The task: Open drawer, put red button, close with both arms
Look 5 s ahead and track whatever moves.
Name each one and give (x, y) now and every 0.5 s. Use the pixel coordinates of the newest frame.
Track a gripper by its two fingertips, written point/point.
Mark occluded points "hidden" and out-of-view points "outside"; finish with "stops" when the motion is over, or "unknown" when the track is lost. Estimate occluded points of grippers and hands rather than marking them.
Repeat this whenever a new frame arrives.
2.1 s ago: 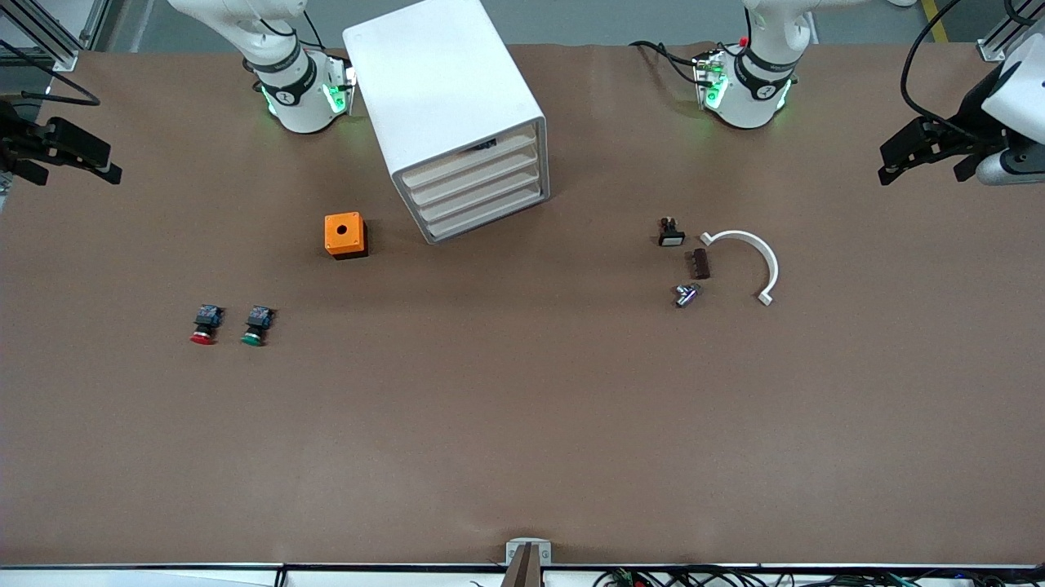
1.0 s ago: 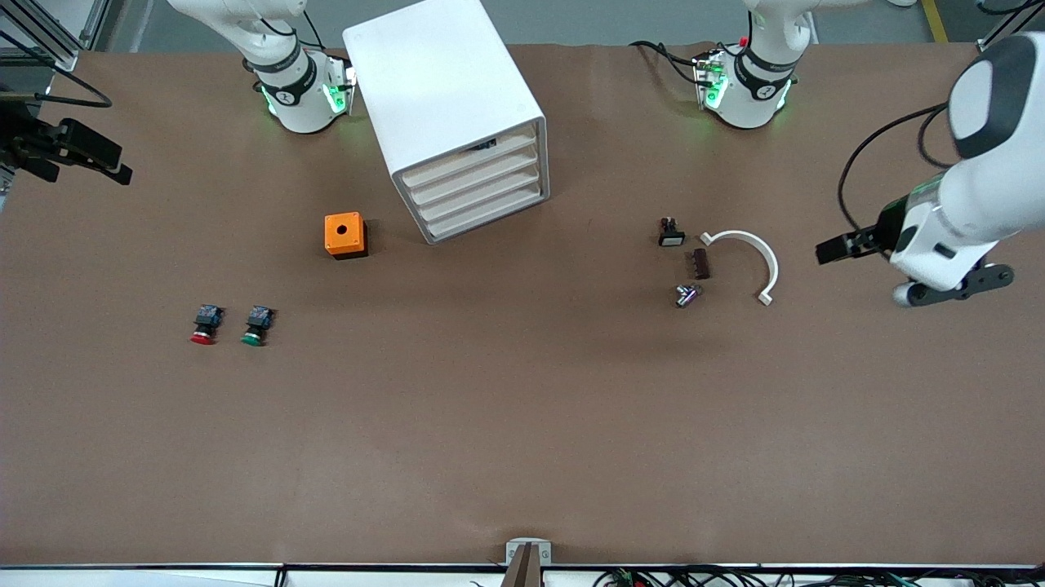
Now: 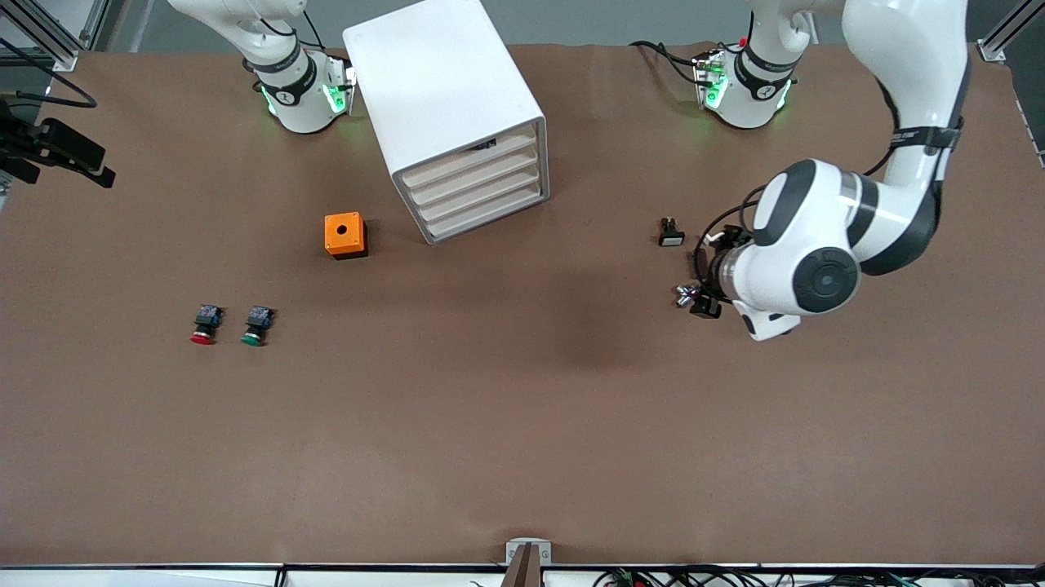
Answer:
red push button: (206, 324) (206, 324) (206, 324) (206, 324) (206, 324) (206, 324) (206, 324) (206, 324) (190, 320) (214, 298) (324, 266)
white cabinet drawer: (457, 143) (457, 143) (457, 143) (457, 143) (457, 143) (457, 144) (471, 171) (484, 198) (488, 207) stops
robot's left gripper: (694, 293)/(712, 246) (628, 264)/(629, 216) (570, 228)/(559, 186) (529, 216)/(517, 192) (507, 194)/(495, 172) (497, 180)/(488, 161) (493, 182)/(491, 177) (525, 233)/(523, 228) (537, 264)/(527, 241) (590, 320)/(577, 276) (651, 321)/(650, 265)
robot's right gripper: (40, 178)/(111, 181) (56, 216)/(121, 222) (72, 305)/(126, 313) (111, 336)/(159, 343) (137, 321)/(178, 331) (165, 317)/(204, 326) (185, 316)/(222, 323) (195, 314)/(224, 319) (195, 310)/(212, 314) (213, 277)/(230, 287) (363, 234)/(378, 250)

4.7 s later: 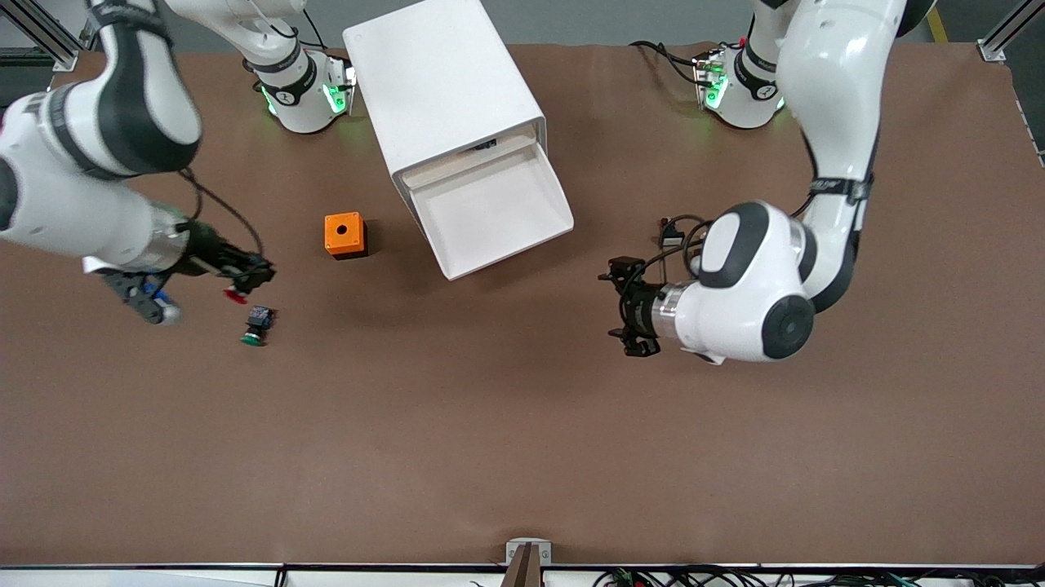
red push button: (243, 284) (376, 255) (480, 232) (493, 229) (502, 223) (506, 223) (509, 223) (509, 223) (506, 219) hidden hidden
white cabinet drawer: (488, 207) (488, 207) (488, 207) (488, 207) (488, 207) (488, 207) (488, 207) (488, 207) (485, 201) (471, 171) (460, 149)
robot's left gripper: (614, 328)/(605, 277) (668, 325)/(674, 270) (695, 308)/(723, 258) (702, 300)/(741, 260) (693, 294)/(737, 258) (650, 286)/(695, 256) (582, 289)/(627, 267) (533, 280)/(576, 261) (514, 253)/(555, 235) (493, 227)/(533, 208) (480, 199)/(518, 179)
robot's right gripper: (258, 261)/(274, 273) (415, 222)/(429, 238) (490, 217)/(501, 234) (501, 212)/(510, 229) (513, 207)/(521, 225) (505, 205)/(533, 240) (385, 243)/(434, 267) (167, 247)/(226, 255) (131, 249)/(193, 253) (94, 252)/(155, 253) (71, 246)/(136, 245)

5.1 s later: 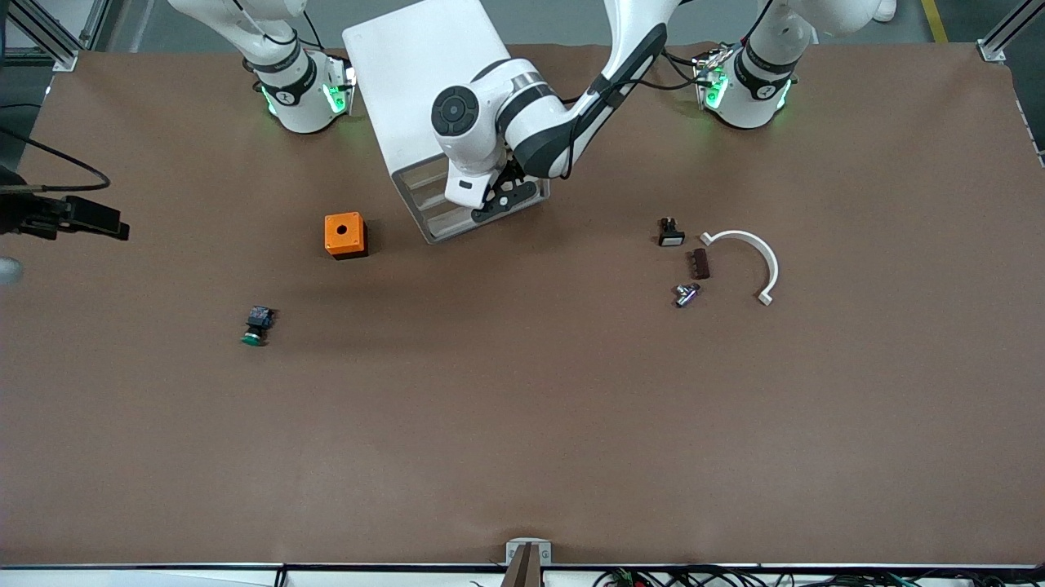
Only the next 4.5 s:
robot's left gripper: (480, 199)/(518, 179) (499, 229)/(537, 206) (576, 302)/(616, 270) (706, 317)/(746, 277) (807, 307)/(859, 274) (896, 252)/(965, 233) (885, 186)/(956, 180) (882, 166)/(952, 162) (876, 154)/(947, 152) (872, 153)/(943, 150)
robot's right gripper: (60, 234)/(127, 235) (34, 224)/(103, 225) (25, 207)/(97, 207) (5, 203)/(77, 206) (11, 192)/(83, 194) (13, 192)/(85, 195) (19, 191)/(86, 195) (22, 192)/(89, 195) (20, 192)/(88, 195) (14, 193)/(83, 197)

